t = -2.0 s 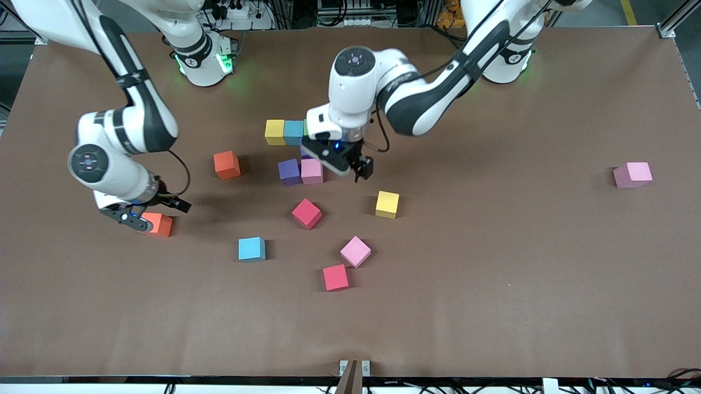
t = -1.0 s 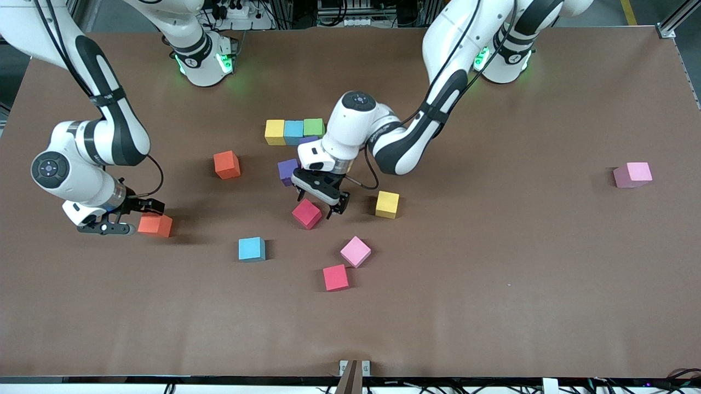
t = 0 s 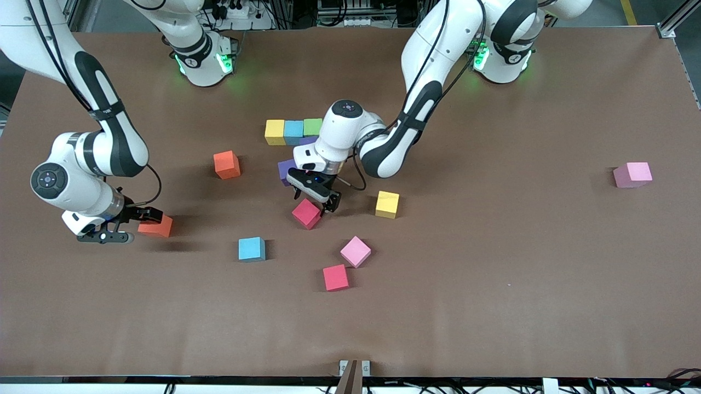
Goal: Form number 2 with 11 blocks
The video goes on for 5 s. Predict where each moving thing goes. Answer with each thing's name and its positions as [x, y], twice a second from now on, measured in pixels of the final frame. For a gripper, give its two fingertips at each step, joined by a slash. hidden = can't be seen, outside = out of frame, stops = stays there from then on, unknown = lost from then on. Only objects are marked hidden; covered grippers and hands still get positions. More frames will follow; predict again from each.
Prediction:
orange block: [156, 224] [156, 225] [155, 225] [172, 225] [203, 210] [208, 204] [206, 204] [189, 207] [196, 208] [231, 202] [262, 191]
red block: [307, 213] [308, 215] [309, 217] [302, 213] [278, 185] [279, 177] [276, 172] [284, 172] [315, 182] [337, 180] [345, 166]
robot's left gripper: [296, 198]/[320, 214] [298, 207]/[321, 222] [299, 211]/[314, 220] [294, 207]/[308, 216] [269, 177]/[282, 188] [271, 169]/[282, 181] [262, 158]/[270, 172] [277, 161]/[283, 177] [310, 170]/[317, 188] [329, 169]/[336, 188] [343, 154]/[348, 173]
robot's right gripper: [129, 220]/[158, 221] [133, 225]/[162, 225] [140, 226]/[157, 227] [157, 224]/[173, 228] [190, 206]/[203, 214] [195, 198]/[206, 208] [199, 196]/[208, 209] [175, 201]/[181, 215] [181, 201]/[186, 214] [226, 196]/[229, 210] [256, 182]/[259, 196]

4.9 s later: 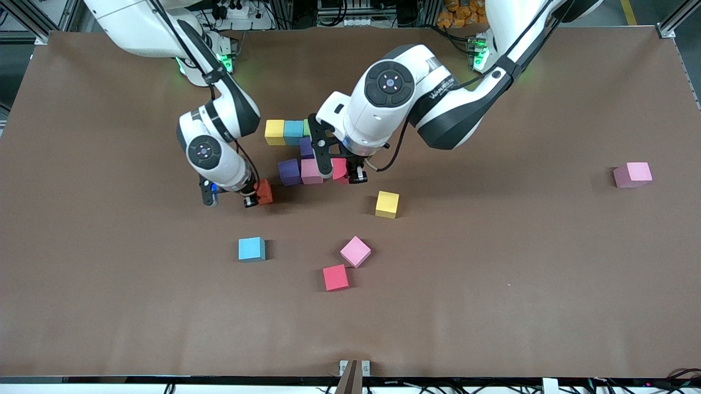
orange block: [261, 193] [268, 184] stops
robot's right gripper: [253, 184]/[256, 198] [262, 176]/[264, 190] [262, 167]/[265, 181] [262, 167]/[265, 181] [260, 169]/[262, 183] [261, 171]/[263, 185] [263, 170]/[266, 183] [264, 169]/[267, 183] [264, 169]/[267, 182] [263, 164]/[267, 186] [261, 162]/[267, 189]

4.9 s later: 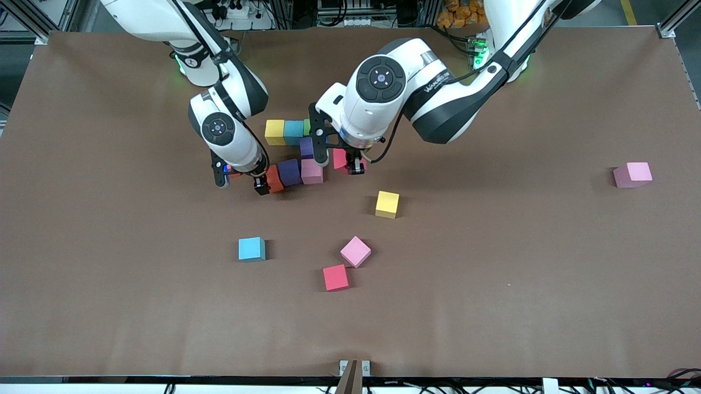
red block: [346, 161] [344, 172] [341, 186] [332, 203] [322, 207] [346, 195] [366, 175] [371, 160] [374, 154] stops
light blue block: [252, 250] [252, 250] [252, 250] [252, 250] [252, 250] [252, 250] [252, 250] [252, 250] [252, 250] [258, 242] [263, 218]
robot's left gripper: [345, 146]/[348, 165] [341, 149]/[344, 168] [340, 177]/[344, 196] [324, 193]/[330, 209] [316, 195]/[322, 211] [338, 189]/[343, 206] [362, 162]/[364, 181] [368, 146]/[368, 165] [371, 138]/[371, 158] stops
robot's right gripper: [262, 162]/[267, 188] [249, 170]/[256, 197] [228, 196]/[243, 220] [224, 217]/[252, 229] [225, 240]/[256, 244] [230, 247]/[260, 249] [233, 246]/[263, 249] [235, 247]/[263, 249] [240, 250]/[258, 251] [247, 240]/[264, 240] [253, 215]/[269, 213]

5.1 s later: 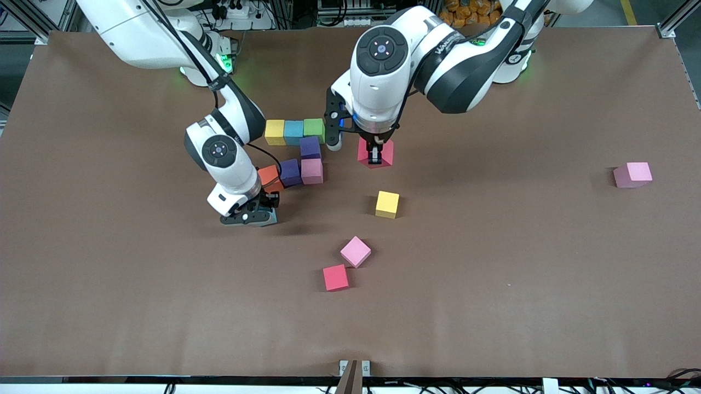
light blue block: [264, 213] [267, 208] [272, 202] [272, 200] stops
robot's right gripper: [253, 212]/[270, 211] [258, 206]/[273, 204] [261, 200]/[277, 199] [261, 198]/[277, 197] [261, 197]/[277, 196] [263, 196]/[279, 195] [264, 196]/[279, 195] [264, 196]/[279, 195] [257, 194]/[283, 193] [250, 196]/[278, 196] [222, 189]/[252, 190]

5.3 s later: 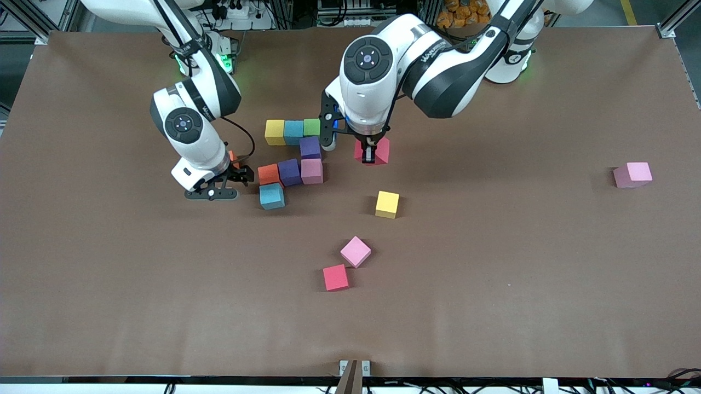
red block: [371, 150] [355, 164] [324, 185] [305, 204] [305, 221] [326, 234] [342, 233] [332, 225] [321, 219] [327, 214] [350, 205]
orange block: [227, 164] [227, 164] [227, 164] [227, 165] [227, 165] [226, 166] [225, 169] [222, 177] [219, 194] [230, 207] [236, 214]
robot's left gripper: [368, 138]/[368, 156] [354, 156]/[354, 172] [320, 176]/[321, 192] [299, 190]/[304, 206] [299, 214]/[310, 226] [318, 231]/[333, 236] [332, 230]/[348, 228] [323, 223]/[339, 224] [312, 210]/[327, 218] [318, 205]/[332, 215] [346, 195]/[358, 209]
robot's right gripper: [214, 184]/[245, 184] [209, 176]/[240, 173] [212, 171]/[240, 166] [210, 169]/[238, 164] [207, 170]/[235, 165] [208, 168]/[235, 163] [215, 169]/[232, 166] [211, 180]/[227, 177] [206, 193]/[223, 191] [218, 208]/[236, 206] [222, 213]/[239, 211]

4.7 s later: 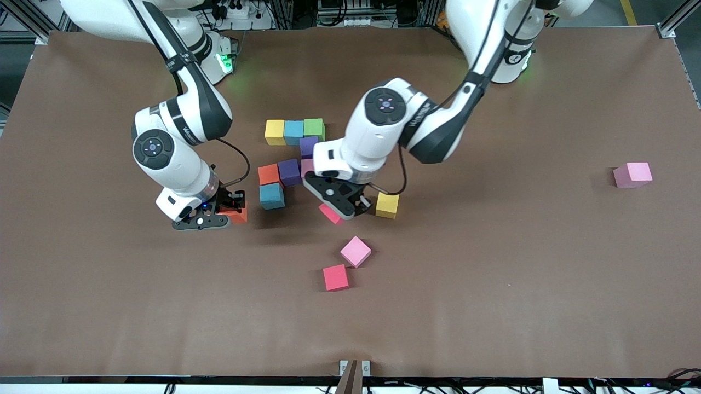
red block: [333, 211] [360, 200] [354, 189] [348, 179] [346, 176] stops
orange block: [233, 212] [238, 216] [255, 225] [270, 230] [270, 228] [272, 227] [274, 224] [276, 221] stops
robot's left gripper: [329, 200]/[343, 212] [351, 189]/[362, 204] [341, 176]/[351, 191] [339, 166]/[348, 181] stops
robot's right gripper: [221, 211]/[239, 210] [225, 215]/[243, 214] [246, 225]/[263, 224] [260, 232]/[276, 229] [260, 230]/[276, 227] [261, 228]/[277, 226] [264, 226]/[280, 224] [266, 223]/[281, 220] stops

